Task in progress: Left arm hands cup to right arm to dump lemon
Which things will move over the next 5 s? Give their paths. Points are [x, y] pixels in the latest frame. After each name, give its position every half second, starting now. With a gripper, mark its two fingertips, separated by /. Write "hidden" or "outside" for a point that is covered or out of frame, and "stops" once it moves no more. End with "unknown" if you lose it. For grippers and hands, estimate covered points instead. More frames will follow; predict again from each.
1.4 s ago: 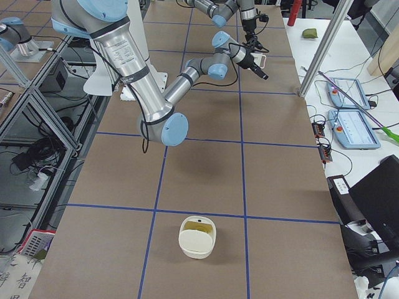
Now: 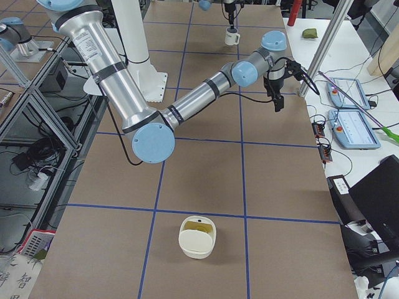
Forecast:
robot's left gripper: [232, 30]/[232, 30] [229, 26]/[229, 27] [229, 26]/[228, 27] [230, 22]/[229, 26] [234, 5]/[231, 11] outside stops
robot's right gripper: [270, 97]/[277, 111] [273, 115]/[282, 131] [271, 130]/[280, 148] [264, 141]/[273, 159] [262, 147]/[269, 166] [256, 163]/[263, 182] [246, 178]/[252, 198] [242, 178]/[247, 198] [237, 175]/[242, 195] [235, 179]/[239, 200] [232, 182]/[235, 203]

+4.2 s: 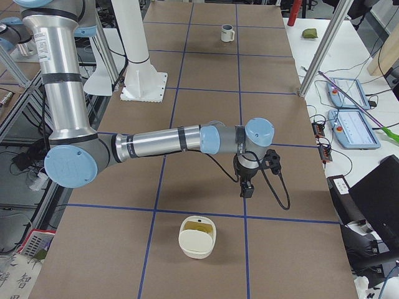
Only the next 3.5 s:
robot's right gripper: [238, 175]/[242, 196] [233, 181]/[237, 202] [231, 182]/[235, 203] [231, 182]/[234, 203] [231, 181]/[234, 202] [229, 184]/[233, 205] stops

